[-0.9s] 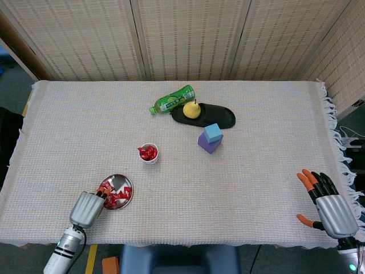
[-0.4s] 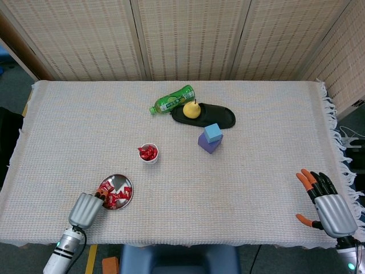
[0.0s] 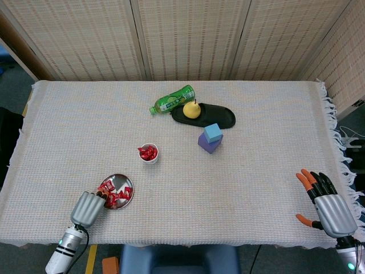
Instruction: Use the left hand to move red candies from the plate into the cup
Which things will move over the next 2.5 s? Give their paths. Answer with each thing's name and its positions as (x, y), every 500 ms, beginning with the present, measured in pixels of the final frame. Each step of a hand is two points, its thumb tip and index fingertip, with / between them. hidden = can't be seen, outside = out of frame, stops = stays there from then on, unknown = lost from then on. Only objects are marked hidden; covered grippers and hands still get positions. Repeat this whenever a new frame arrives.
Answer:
red wrapped candy: (107, 186) (107, 186) (108, 186) (131, 166) (144, 152) (148, 152)
left robot hand: (106, 195)/(106, 191) (105, 194)/(106, 191) (103, 190)/(104, 180) (128, 168)/(130, 156) (142, 156)/(145, 143) (147, 156)/(155, 137)
right robot hand: (297, 215)/(297, 174) (296, 215)/(296, 174) (297, 214)/(297, 172) (298, 210)/(300, 168) (301, 207)/(304, 166) (302, 207)/(306, 166)

